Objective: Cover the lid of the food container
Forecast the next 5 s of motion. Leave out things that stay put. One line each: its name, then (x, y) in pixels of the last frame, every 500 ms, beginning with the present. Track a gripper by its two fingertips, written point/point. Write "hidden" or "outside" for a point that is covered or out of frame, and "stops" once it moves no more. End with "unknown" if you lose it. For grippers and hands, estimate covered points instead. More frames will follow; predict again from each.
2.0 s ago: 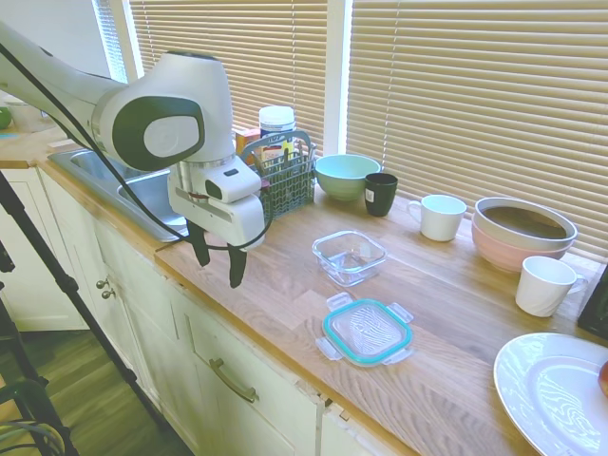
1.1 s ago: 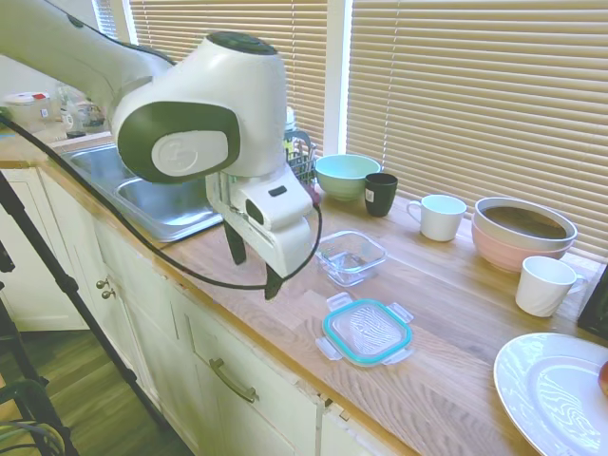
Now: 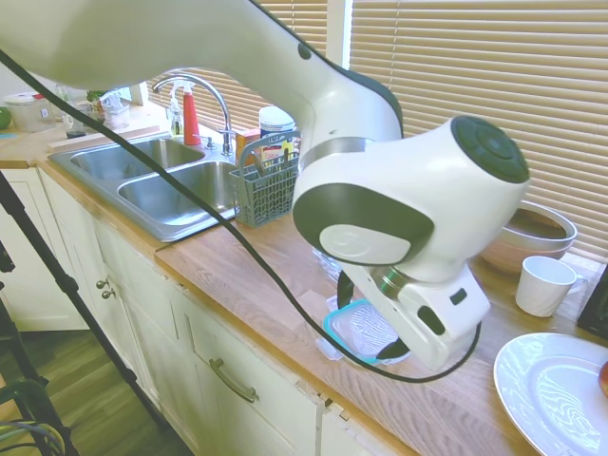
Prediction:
clear lid with teal rim: (367, 331) (367, 331) (367, 331) (367, 331) (365, 330) (363, 328) (360, 325) (357, 320) (354, 314) (358, 300) (371, 274)
gripper: (377, 349)/(343, 305) (401, 371)/(368, 325) (406, 362)/(375, 318) (401, 357)/(371, 313) (400, 357)/(371, 313) (395, 359)/(372, 320) (389, 356)/(379, 338) (383, 348)/(382, 347) (380, 331)/(380, 331) (380, 280)/(380, 280) (381, 242)/(381, 242)

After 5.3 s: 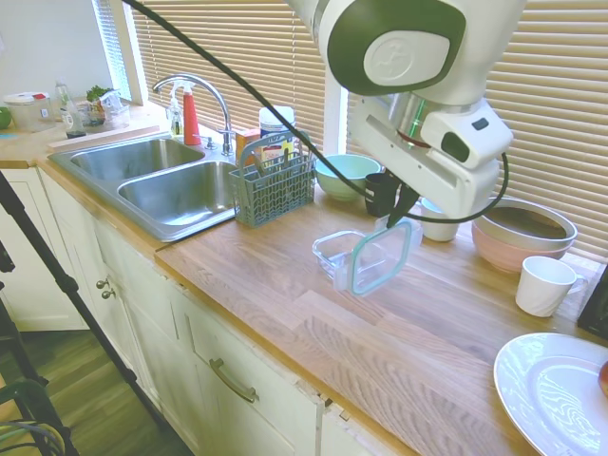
clear lid with teal rim: (380, 256) (371, 234) (370, 235) (368, 234) (366, 231) (363, 230) (360, 235) (359, 240) (359, 246) (361, 250) (365, 252)
square glass food container: (350, 257) (350, 257) (350, 257) (350, 257) (350, 257) (350, 257) (351, 258) (353, 258) (356, 258) (360, 260) (364, 262)
gripper: (388, 221)/(388, 221) (381, 196)/(381, 196) (379, 197)/(379, 197) (374, 195)/(374, 195) (365, 191)/(365, 191) (356, 191)/(356, 191) (342, 200)/(342, 200) (332, 218)/(332, 218) (335, 223)/(335, 223) (341, 225)/(341, 225) (346, 225)/(341, 223)

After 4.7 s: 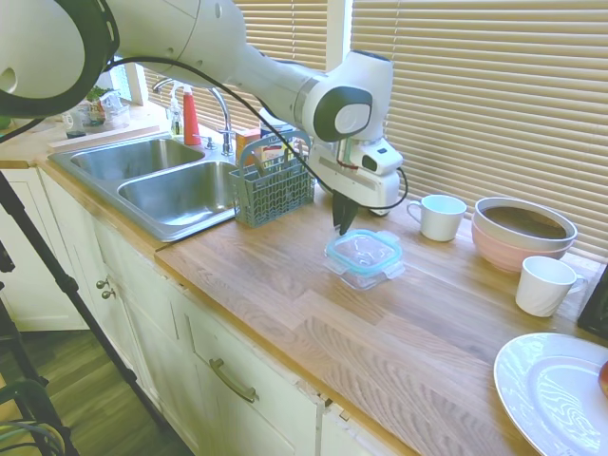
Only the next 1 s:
gripper: (342, 226)/(342, 226) (350, 221)/(342, 216) (337, 220)/(313, 206)

